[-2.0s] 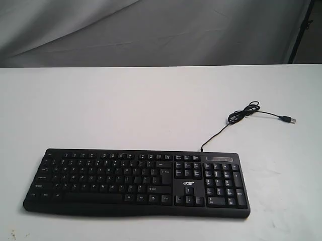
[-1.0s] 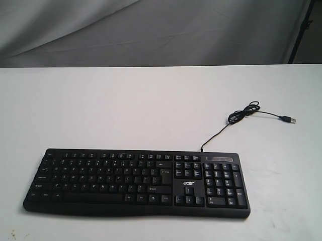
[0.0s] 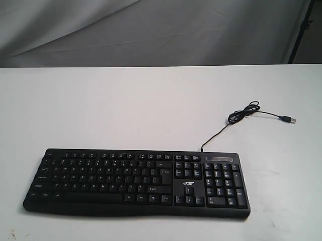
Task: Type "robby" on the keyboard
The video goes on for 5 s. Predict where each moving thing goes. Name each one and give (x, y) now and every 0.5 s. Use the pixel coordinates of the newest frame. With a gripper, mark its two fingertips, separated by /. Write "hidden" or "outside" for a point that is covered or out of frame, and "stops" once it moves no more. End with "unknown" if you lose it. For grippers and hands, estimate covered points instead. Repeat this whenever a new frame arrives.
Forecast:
robot's right gripper: outside (228, 76)/(228, 76) (103, 116)/(103, 116) (72, 149)/(72, 149) (75, 162)/(75, 162) (77, 159)/(77, 159) (79, 163)/(79, 163) (81, 165)/(81, 165) (82, 167)/(82, 167) (85, 157)/(85, 157) (126, 156)/(126, 156)

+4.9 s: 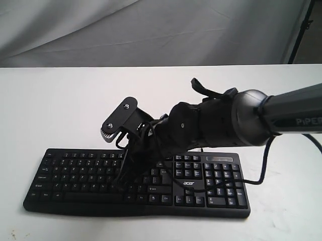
robot's right gripper: (125, 155)/(125, 155) (123, 164)/(123, 164) (125, 166)/(125, 166) (122, 160)/(122, 160) (86, 165)/(86, 165) (88, 181)/(88, 181) (90, 185)/(90, 185) (85, 176)/(85, 176) (91, 186)/(91, 186) (92, 167)/(92, 167) (99, 155)/(99, 155)

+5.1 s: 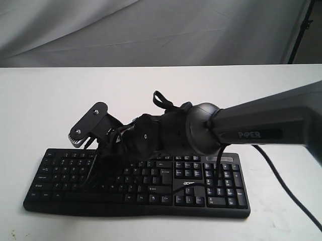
robot's right gripper: (97, 156)/(97, 156) (95, 161)/(95, 161) (98, 167)/(98, 167) (98, 141)/(98, 141) (167, 131)/(167, 131) (188, 93)/(188, 93) outside outside outside outside outside

